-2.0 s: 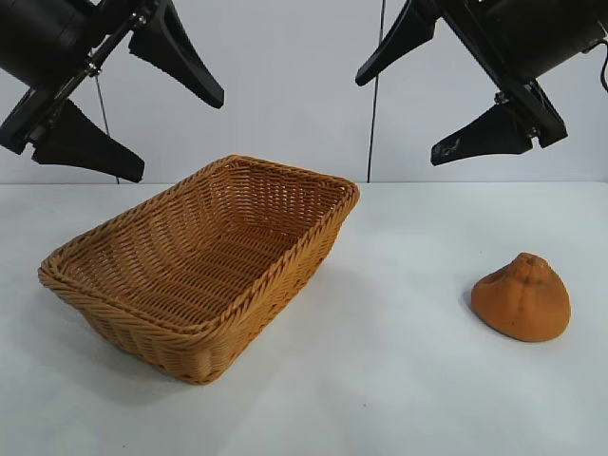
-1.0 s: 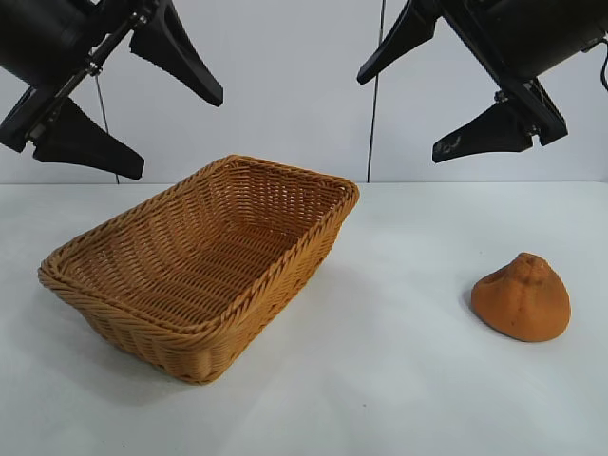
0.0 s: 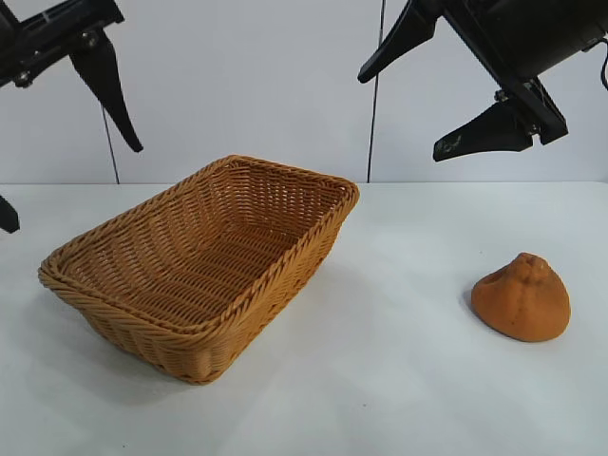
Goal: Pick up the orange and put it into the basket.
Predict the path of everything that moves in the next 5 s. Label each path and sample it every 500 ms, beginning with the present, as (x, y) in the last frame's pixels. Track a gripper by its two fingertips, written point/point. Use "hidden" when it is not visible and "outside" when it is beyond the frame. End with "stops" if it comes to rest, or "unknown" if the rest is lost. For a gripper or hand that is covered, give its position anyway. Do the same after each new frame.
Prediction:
brown wicker basket: (199, 268) (199, 268) (201, 267) (204, 266) (238, 261) (250, 216) (280, 227) (281, 261) (284, 278) stops
robot's left gripper: (33, 207)/(114, 159) (37, 261)/(112, 215) (78, 341)/(144, 295) (102, 368)/(154, 326) (136, 334)/(143, 327) (111, 237)/(119, 232) (146, 235)/(154, 232) (154, 263)/(162, 261) (148, 289)/(175, 283) (120, 255)/(180, 241) outside/(56, 170)

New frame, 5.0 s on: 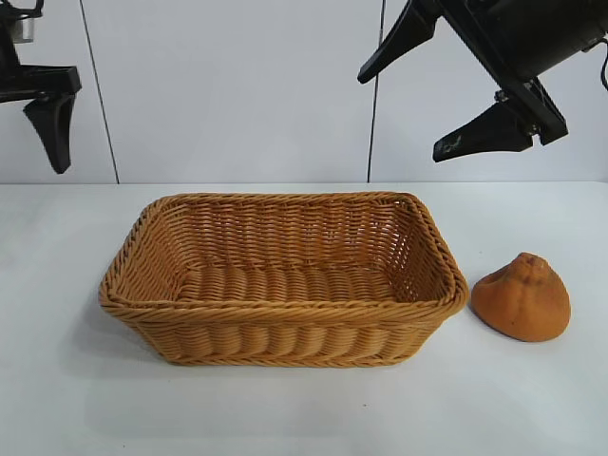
orange with knobbed top: (521, 298) (521, 298) (521, 298) (521, 298) (521, 298) (521, 298) (521, 298) (521, 298) (521, 297) (524, 262) (511, 141)
robot's left gripper: outside/(46, 171) outside/(11, 162) outside outside stops
robot's right gripper: (379, 105)/(425, 152) (379, 105)/(425, 152) (379, 105)/(425, 152) (379, 105)/(426, 152) (385, 115)/(434, 158) (484, 122)/(549, 138) (564, 130)/outside (516, 261)/(578, 280) (504, 297)/(556, 312) (532, 292)/(534, 293) (532, 125)/(534, 126)

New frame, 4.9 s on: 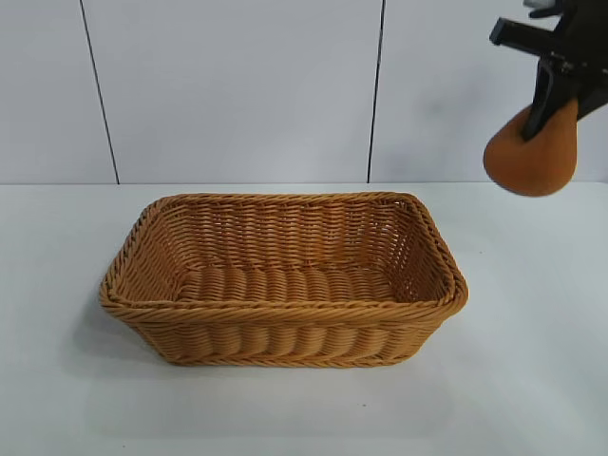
orange with knobbed top: (532, 148) (442, 118) (295, 140) (290, 235) (291, 283) stops
robot's right gripper: (538, 159)/(540, 159) (445, 120)/(447, 120) (294, 136)/(296, 137) (286, 259)/(288, 259) (262, 258)/(313, 258) (279, 173)/(340, 172) (404, 156)/(461, 155) (511, 149)/(572, 151) (600, 185)/outside outside outside

